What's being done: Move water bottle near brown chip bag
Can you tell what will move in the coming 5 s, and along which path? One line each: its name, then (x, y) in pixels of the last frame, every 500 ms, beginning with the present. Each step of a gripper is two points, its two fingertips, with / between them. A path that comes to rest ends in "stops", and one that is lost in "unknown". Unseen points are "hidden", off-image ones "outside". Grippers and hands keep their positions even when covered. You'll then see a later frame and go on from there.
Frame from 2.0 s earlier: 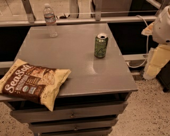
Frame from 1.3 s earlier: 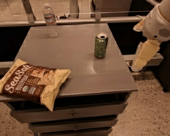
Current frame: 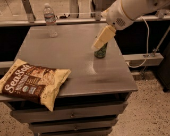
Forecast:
clear plastic water bottle: (51, 21) (51, 21) (51, 21) (51, 21) (51, 21) (51, 21) (51, 21) (51, 21) (51, 20) stops
robot gripper: (94, 48)/(102, 14) (75, 38)/(87, 10) (61, 33)/(75, 9) (51, 29)/(67, 8) (45, 25)/(61, 7) (42, 25)/(56, 9) (40, 26)/(52, 10) (41, 24)/(49, 13) (45, 20)/(49, 13) (47, 17)/(48, 13) (47, 18)/(49, 13)

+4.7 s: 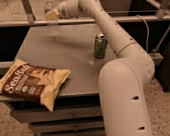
clear plastic water bottle: (52, 17) (52, 19) (50, 22) (44, 26) (37, 31) (35, 37) (33, 41) (32, 43) (30, 45) (28, 45) (27, 46)
robot gripper: (46, 16)/(48, 12) (47, 18)/(49, 14) (44, 22)/(47, 17) (38, 27)/(41, 21) (31, 32)/(34, 25) (29, 37)/(32, 30) (27, 41)/(30, 34) (26, 44)/(29, 36) (24, 46)/(27, 38) (22, 47)/(26, 38) (20, 49)/(25, 37)

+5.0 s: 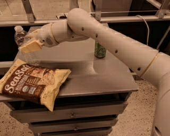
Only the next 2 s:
clear plastic water bottle: (27, 46) (28, 47) stops
green soda can: (101, 46) (101, 46) (101, 46) (108, 43) (111, 39)
robot gripper: (20, 49)/(25, 37) (25, 52)/(34, 33) (31, 54)/(43, 28) (54, 45)/(65, 23) (69, 35)/(80, 11)

